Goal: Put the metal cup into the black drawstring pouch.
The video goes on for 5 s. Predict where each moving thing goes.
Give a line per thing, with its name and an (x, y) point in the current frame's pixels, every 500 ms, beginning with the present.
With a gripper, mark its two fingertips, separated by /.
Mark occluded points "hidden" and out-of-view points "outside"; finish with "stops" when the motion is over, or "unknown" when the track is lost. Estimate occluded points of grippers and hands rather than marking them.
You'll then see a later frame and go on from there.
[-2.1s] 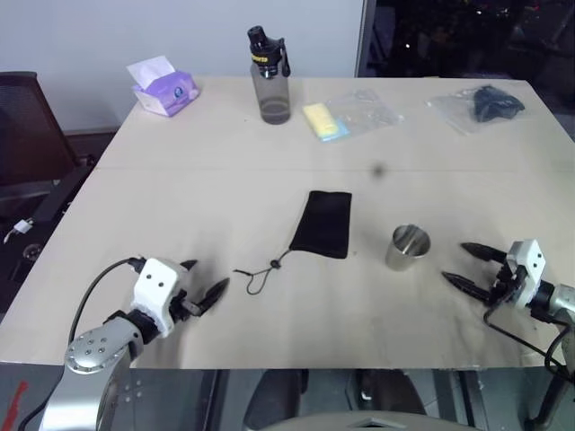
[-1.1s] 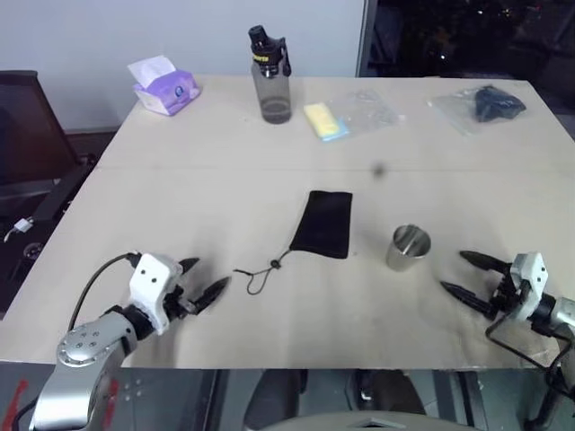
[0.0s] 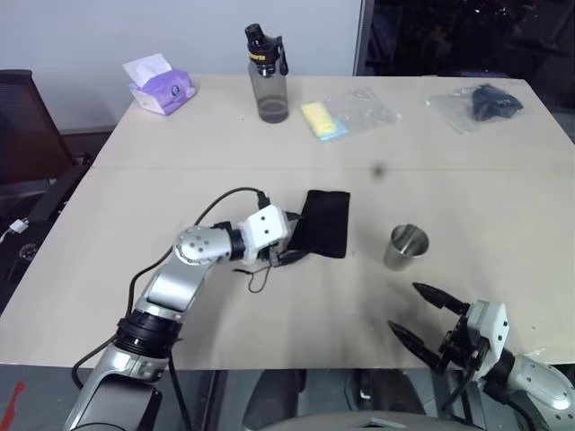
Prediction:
black drawstring pouch: (323, 224) (321, 218) (327, 214) (331, 204) (337, 192) (349, 184) (344, 177) (344, 200) (352, 196) (355, 192) (355, 189)
metal cup: (407, 248) (407, 248) (416, 257) (413, 254) (389, 230) (368, 205) (367, 180) hidden (360, 197) (361, 193) (357, 191)
left gripper: (302, 216)/(311, 251) (296, 233)/(301, 239) (306, 223)/(310, 229) (313, 209)/(316, 215) (322, 194)/(326, 199) (340, 189)/(344, 194) (352, 196)/(355, 202) (361, 187)/(365, 194) (355, 178)/(360, 183) (357, 172)/(362, 176) (351, 167)/(359, 173)
right gripper: (412, 284)/(387, 321) (417, 271)/(389, 308) (425, 264)/(402, 292) (416, 258)/(401, 275) (385, 235)/(375, 244) (364, 210)/(355, 219) (358, 190)/(350, 199) (349, 198)/(341, 213) (373, 203)/(362, 228) (365, 225)/(352, 239) (356, 195)/(345, 202)

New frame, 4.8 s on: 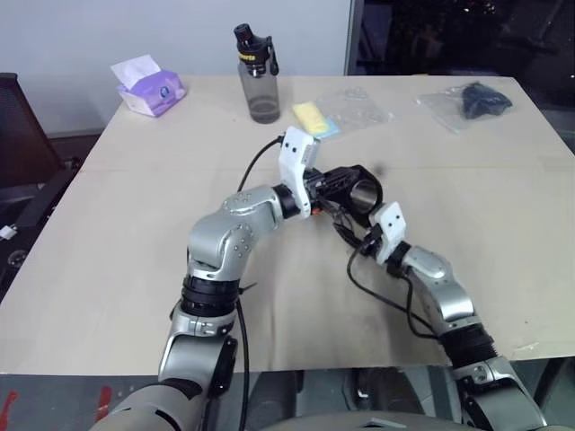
black drawstring pouch: (352, 191) (360, 185) (367, 179) (367, 171) (357, 169) (351, 179) (353, 181) (401, 140) (362, 159) (368, 178) (371, 185)
left gripper: (351, 169)/(357, 174) (351, 164)/(363, 171) (350, 158)/(369, 168) (349, 156)/(372, 170) (351, 125)/(374, 144) (359, 110)/(367, 117) (363, 115)/(369, 119) (355, 149)/(359, 152) (352, 123)/(362, 131) (361, 112)/(375, 124) (361, 116)/(376, 130)
right gripper: (346, 217)/(333, 224) (371, 162)/(362, 169) (396, 106)/(391, 114) (403, 64)/(400, 71) (373, 65)/(370, 73) (353, 78)/(351, 86) (350, 59)/(348, 67) (400, 24)/(398, 30) (402, 3)/(398, 4) (369, 0)/(364, 2) (360, 0)/(356, 4)

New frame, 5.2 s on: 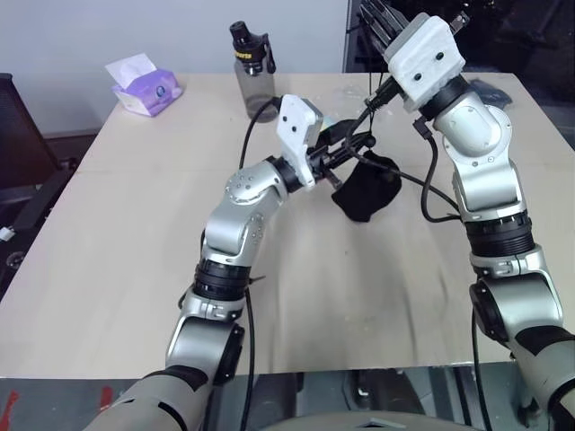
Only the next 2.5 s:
black drawstring pouch: (367, 187) (367, 178) (358, 171) (353, 166) (358, 161) (371, 163)
left gripper: (358, 120)/(372, 134) (357, 120)/(373, 131) (357, 119)/(374, 131) (360, 118)/(376, 128) (368, 115)/(378, 124) (371, 127)/(387, 139)

